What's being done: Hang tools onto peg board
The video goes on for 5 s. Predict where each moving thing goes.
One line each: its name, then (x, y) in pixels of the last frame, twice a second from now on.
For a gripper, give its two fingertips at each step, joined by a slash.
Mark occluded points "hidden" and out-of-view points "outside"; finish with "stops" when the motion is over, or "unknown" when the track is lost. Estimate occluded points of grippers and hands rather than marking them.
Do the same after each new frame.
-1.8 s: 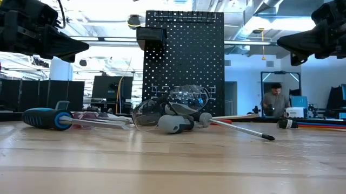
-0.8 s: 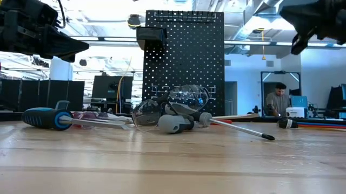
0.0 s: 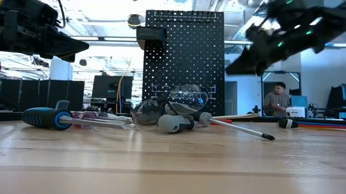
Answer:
robot's right gripper: (214, 77)/(216, 79) (207, 113)/(209, 110) (216, 118)/(216, 113) (217, 129)/(214, 125) (216, 130)/(216, 128) (214, 103)/(214, 103) (202, 109)/(203, 108) (199, 130)/(200, 128) (202, 131)/(202, 129) (202, 94)/(202, 94) (215, 111)/(216, 108)

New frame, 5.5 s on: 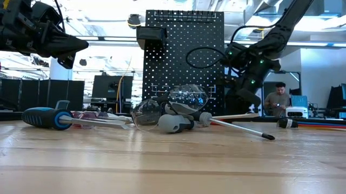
red T-handle hex key: (218, 122) (217, 112) (217, 101) (216, 87) (216, 68) (216, 62) (215, 65) (214, 69) (211, 71) stops
robot's right gripper: (216, 132)/(214, 130) (216, 132)/(215, 131) (212, 110)/(212, 107) (216, 71)/(216, 66) (216, 54)/(217, 50) (212, 60)/(214, 55) (212, 58)/(213, 54) (212, 64)/(212, 59) (209, 66)/(209, 62) (207, 66)/(207, 62) (208, 64)/(208, 60)

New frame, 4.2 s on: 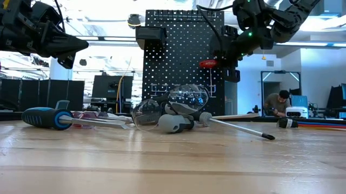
red T-handle hex key: (210, 72) (210, 72) (210, 71) (214, 73) (215, 72) (209, 85) (210, 81) (211, 87) (210, 91) stops
robot's right gripper: (208, 66)/(208, 62) (207, 65)/(207, 60) (206, 64)/(206, 59) (212, 67)/(212, 63) (212, 66)/(213, 62) (206, 79)/(206, 74) (207, 74)/(209, 62) (208, 80)/(211, 67) (209, 72)/(214, 60) (208, 65)/(214, 57) (178, 75)/(183, 75)

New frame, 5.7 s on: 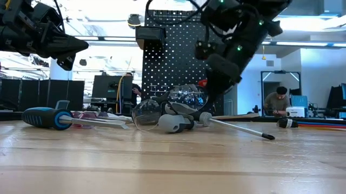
screwdriver with translucent red handle: (223, 117) (223, 116) (225, 97) (219, 47) (214, 30) (209, 13) stops
robot's right gripper: (190, 110)/(195, 109) (208, 127)/(212, 125) (226, 112)/(226, 111) (208, 47)/(209, 47) (205, 9)/(205, 9) (201, 21)/(202, 21) (200, 28)/(201, 29) (194, 36)/(201, 39) (190, 51)/(200, 52) (205, 62)/(212, 62) (196, 82)/(200, 84)

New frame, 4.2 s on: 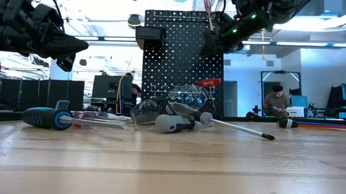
clear safety glasses: (170, 107) (170, 107) (170, 107) (170, 107) (175, 106) (176, 84) (199, 84) (252, 116) (261, 120) stops
robot's left gripper: (85, 51)/(85, 50) (85, 51)/(85, 50) (87, 49)/(87, 48) (88, 56)/(87, 55) (88, 58)/(88, 58) (88, 58)/(88, 58) (88, 58)/(88, 58) (88, 58)/(88, 58) (88, 58)/(88, 58) (85, 43)/(85, 43) (120, 54)/(120, 54)
robot's right gripper: (195, 55)/(204, 55) (209, 79)/(214, 79) (177, 88)/(180, 90) (168, 95)/(174, 97) (183, 94)/(181, 94) (179, 106)/(178, 105) (192, 78)/(191, 78) (248, 123)/(246, 122) (249, 100)/(244, 101) (245, 103)/(249, 102) (245, 114)/(247, 112)

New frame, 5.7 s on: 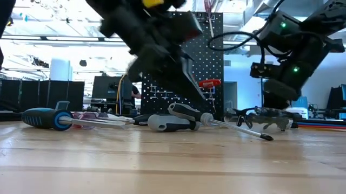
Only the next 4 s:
clear safety glasses: (261, 120) (262, 119) (261, 119) (259, 119) (263, 119) (268, 103) (184, 19) (157, 4) (151, 2)
robot's left gripper: (194, 101)/(194, 101) (223, 117)/(223, 117) (217, 116)/(217, 116) (171, 90)/(171, 90) (130, 80)/(130, 80) (129, 67)/(129, 67) (102, 25)/(102, 25) (99, 30)/(99, 30) (99, 31)/(99, 31)
robot's right gripper: (242, 122)/(244, 121) (233, 116)/(235, 116) (233, 104)/(235, 105) (258, 102)/(256, 103) (272, 129)/(267, 126) (260, 122)/(260, 122) (169, 32)/(169, 31) (142, 15)/(143, 14) (142, 14)/(143, 14)

